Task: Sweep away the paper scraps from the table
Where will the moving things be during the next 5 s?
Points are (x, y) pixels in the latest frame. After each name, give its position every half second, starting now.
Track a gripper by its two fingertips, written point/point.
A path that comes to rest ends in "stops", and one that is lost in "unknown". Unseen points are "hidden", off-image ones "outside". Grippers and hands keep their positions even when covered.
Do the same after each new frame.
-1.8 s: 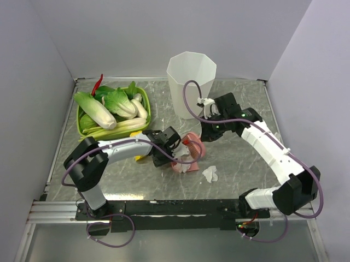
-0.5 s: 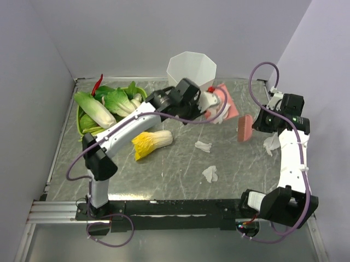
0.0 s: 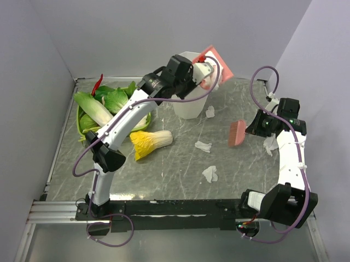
pink dustpan: (211, 70) (185, 33) (180, 33) (180, 39) (176, 82) (173, 155) (169, 164) (172, 160) (174, 160) stops
pink hand brush: (241, 133) (237, 139) (236, 139) (239, 129) (235, 112) (217, 109) (216, 117) (220, 133) hidden hidden (207, 138)
white paper scrap 1: (213, 71) (182, 38) (180, 34) hidden hidden hidden hidden hidden hidden hidden hidden
white paper scrap 3: (203, 146) (203, 146) (203, 146) (203, 146) (203, 146) (203, 146) (203, 146) (203, 146) (203, 146) (201, 154) (198, 166)
white paper scrap 4: (210, 112) (210, 112) (210, 112) (210, 112) (210, 112) (210, 113) hidden (211, 142) (212, 143) (205, 148) (196, 158)
white paper scrap 5: (244, 130) (244, 130) (244, 130) (244, 130) (244, 130) (244, 130) (244, 130) (244, 130) (243, 130) (227, 141) (204, 161)
robot's left gripper: (186, 87)/(189, 91) (162, 53)/(165, 57) (159, 46)/(159, 51) (154, 32)/(155, 37) (156, 94)/(158, 100) (144, 163)/(144, 168) (148, 163)/(148, 168) (150, 163)/(151, 167) (152, 162)/(153, 166) (153, 160)/(154, 164) (157, 159)/(158, 163)
robot's right gripper: (247, 130)/(247, 131) (244, 136)/(245, 137) (243, 136)/(243, 136) (242, 136)/(242, 136) (240, 106)/(241, 106) (227, 109)/(227, 108) (222, 121)/(222, 120) (232, 132)/(232, 132) (256, 129)/(257, 129) (229, 128)/(229, 127) (214, 137)/(214, 136)

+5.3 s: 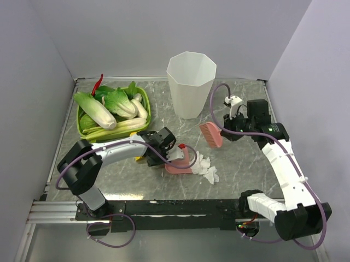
pink dustpan: (175, 160) (171, 163) (167, 165) (167, 164) (165, 163) (166, 162) (174, 159) (179, 152) (187, 135) (185, 106) (181, 74)
pink hand brush: (214, 134) (214, 153) (214, 170) (216, 144) (233, 132) (223, 147) (203, 144) (220, 131) (234, 130) (236, 133) (236, 136)
white paper scrap 2: (211, 175) (210, 175) (209, 174) (206, 161) (207, 158) (207, 158) (187, 157) (183, 152) (189, 138) (185, 110) (178, 79)
white paper scrap 3: (199, 168) (198, 166) (197, 165) (194, 163) (192, 162) (192, 162) (180, 162) (179, 156) (185, 141) (182, 114) (175, 83)
white paper scrap 4: (197, 159) (196, 159) (195, 159) (191, 156) (189, 155) (189, 155) (181, 153) (179, 148) (185, 134) (182, 106) (176, 75)
white paper scrap 5: (205, 163) (204, 163) (203, 163) (200, 158) (199, 156) (199, 156) (187, 153) (184, 148) (190, 133) (186, 105) (180, 74)
robot's left gripper: (154, 159)/(154, 165) (151, 164)/(151, 168) (144, 164)/(144, 168) (145, 162)/(145, 166) (141, 161)/(141, 165) (142, 159)/(142, 164) (153, 158)/(153, 163) (155, 153)/(156, 158) (166, 140)/(168, 144) (170, 118)/(172, 123) (155, 95)/(158, 100)
robot's right gripper: (221, 133)/(222, 133) (225, 153)/(225, 152) (223, 168)/(223, 168) (217, 141)/(217, 140) (237, 132)/(237, 132) (227, 145)/(228, 145) (202, 144)/(202, 144) (222, 129)/(223, 129) (241, 129)/(242, 129) (241, 130)/(242, 130) (243, 135)/(243, 135)

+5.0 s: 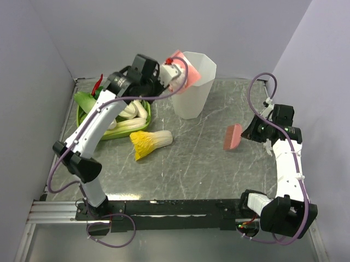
pink dustpan: (180, 73) (167, 54) (160, 39) (160, 30) (176, 33) (182, 34) (177, 36) (178, 112) (174, 162) (175, 166) (177, 163)
pink hand brush: (236, 136) (233, 137) (232, 137) (231, 140) (231, 141) (233, 137) (242, 125) hidden hidden (252, 135) (243, 139)
white paper scrap 2: (178, 78) (169, 60) (162, 45) (159, 31) (178, 38) hidden hidden hidden hidden hidden hidden
white paper scrap 3: (175, 82) (166, 66) (160, 49) (156, 35) (181, 65) hidden hidden hidden hidden hidden hidden
white paper scrap 4: (176, 74) (166, 55) (159, 41) (155, 30) (170, 36) hidden hidden hidden hidden hidden hidden
white paper scrap 5: (180, 73) (170, 55) (164, 41) (162, 29) (182, 39) hidden hidden hidden hidden hidden hidden
large white paper scrap: (272, 144) (272, 144) (272, 144) (272, 144) (272, 144) (272, 144) (272, 144) (272, 144) (270, 145) (234, 152) (218, 154)
robot's left gripper: (154, 93)/(157, 97) (143, 74)/(146, 79) (137, 62)/(141, 66) (140, 49)/(143, 53) (150, 37)/(151, 42) (165, 35)/(164, 39) (150, 42)/(152, 47) (149, 116)/(150, 121) (150, 167)/(150, 172) (152, 166)/(153, 171) (153, 163)/(153, 168)
robot's right gripper: (243, 135)/(243, 135) (240, 136)/(241, 136) (239, 136)/(240, 137) (239, 140)/(240, 140) (239, 140)/(239, 140) (239, 140)/(239, 140) (248, 125)/(249, 126) (285, 124)/(286, 124) (278, 136)/(279, 136) (252, 134)/(253, 134) (250, 135)/(250, 135)

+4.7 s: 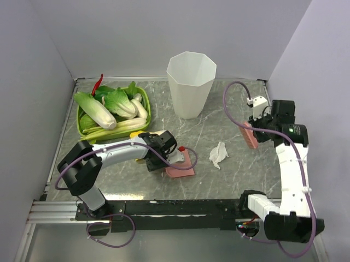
pink dustpan: (176, 164) (178, 162) (186, 161) (188, 160) (190, 158) (197, 133) (199, 101) (193, 67) (187, 51) (184, 41) (185, 38)
pink hand brush: (252, 135) (237, 142) (211, 148) (216, 144) (242, 139) (255, 140) (259, 145) (256, 147) (254, 149) stops
large white paper scrap: (219, 154) (218, 154) (196, 166) (194, 166) (196, 165) (200, 141) (198, 112) (193, 83) (189, 67) (181, 50) hidden
robot's left gripper: (153, 166)/(154, 171) (154, 161)/(155, 165) (164, 159)/(164, 163) (165, 160)/(166, 164) (167, 159)/(167, 163) (174, 135)/(175, 139) (173, 109)/(174, 114) (167, 81)/(170, 86) (160, 60)/(162, 65) (159, 34)/(158, 39) (158, 22)/(157, 26)
robot's right gripper: (254, 134)/(255, 134) (243, 137)/(244, 137) (216, 144)/(216, 144) (224, 137)/(225, 137) (246, 138)/(247, 138) (262, 140)/(263, 140) (261, 143)/(262, 143) (259, 144)/(260, 144) (258, 147)/(258, 147) stops

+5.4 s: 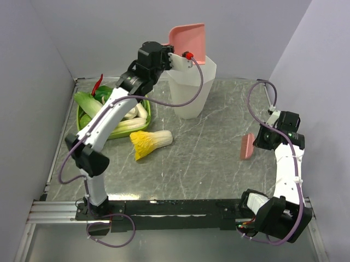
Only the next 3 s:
pink dustpan: (185, 44) (174, 77) (174, 137) (177, 159) (176, 166) stops
pink hand brush: (250, 146) (250, 136) (246, 129) hidden (248, 156) stops
robot's left gripper: (156, 44)/(157, 50) (147, 90)/(149, 95) (149, 146)/(150, 150) (154, 163)/(154, 167) (155, 164)/(156, 172) (144, 127)/(156, 140) (96, 111)/(116, 110)
robot's right gripper: (254, 144)/(255, 144) (257, 132)/(258, 132) (251, 132)/(252, 132) (253, 145)/(253, 145) (240, 171)/(247, 157) (237, 152)/(254, 142) (241, 127)/(261, 125)

